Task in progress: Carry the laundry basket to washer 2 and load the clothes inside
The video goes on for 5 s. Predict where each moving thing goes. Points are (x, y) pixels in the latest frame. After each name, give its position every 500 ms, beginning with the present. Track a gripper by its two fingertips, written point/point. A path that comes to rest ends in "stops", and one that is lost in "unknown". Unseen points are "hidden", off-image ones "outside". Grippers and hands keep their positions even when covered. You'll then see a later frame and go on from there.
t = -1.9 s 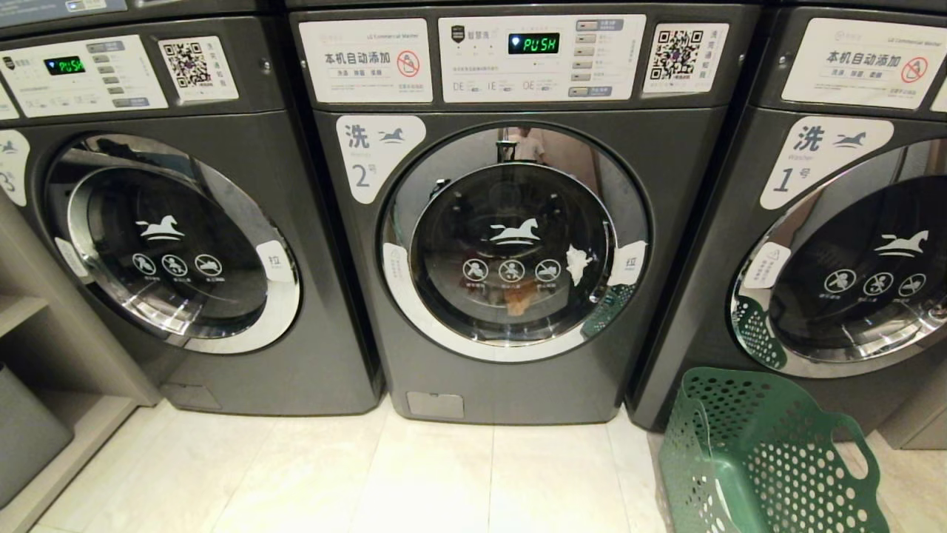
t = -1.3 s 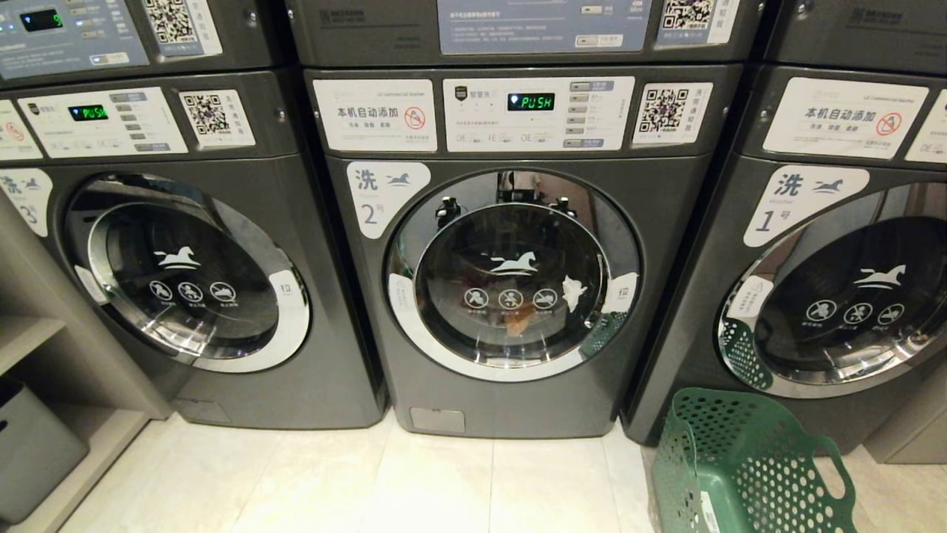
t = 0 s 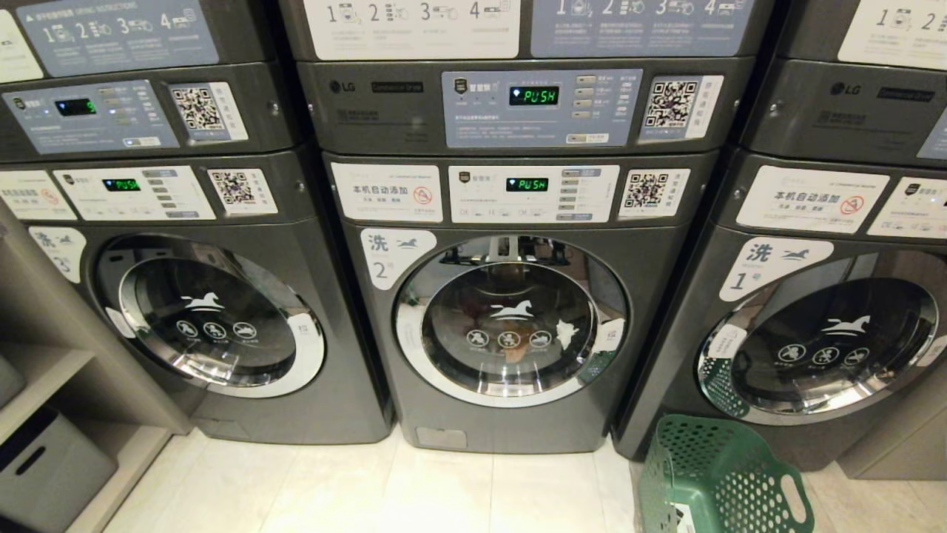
right gripper: outside outside outside outside outside (620, 157)/(624, 151) (604, 160)/(608, 154) (589, 159)/(594, 153) stops

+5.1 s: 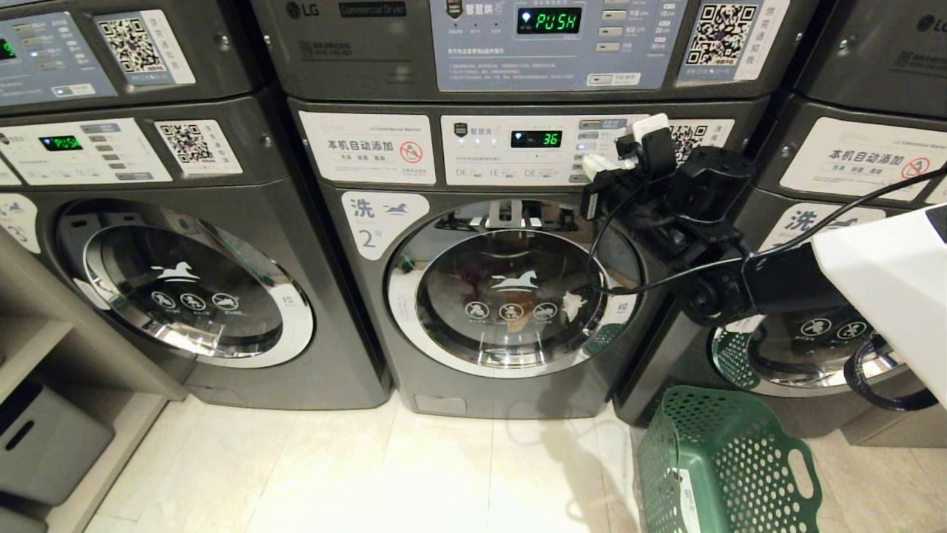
right gripper: (582, 161)/(586, 155) (596, 171)/(600, 165) (593, 184)/(597, 178) (586, 190)/(591, 184) (581, 186)/(585, 180) (578, 184)/(582, 178) (577, 182)/(582, 176) (572, 180)/(577, 175) (576, 180)/(581, 175) stops

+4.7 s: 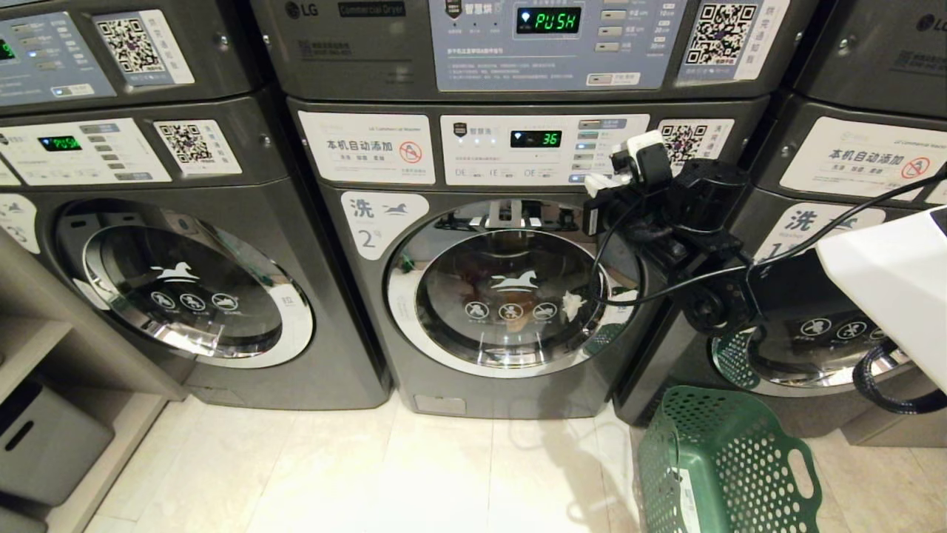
right gripper: (584, 181)/(589, 175) (580, 180)/(584, 174) (576, 185)/(580, 179) (572, 182)/(576, 177) (569, 179)/(573, 174) (573, 180)/(578, 174) (581, 181)/(585, 175) (613, 197)/(617, 191) (670, 227)/(674, 222) (817, 305)/(822, 297) outside

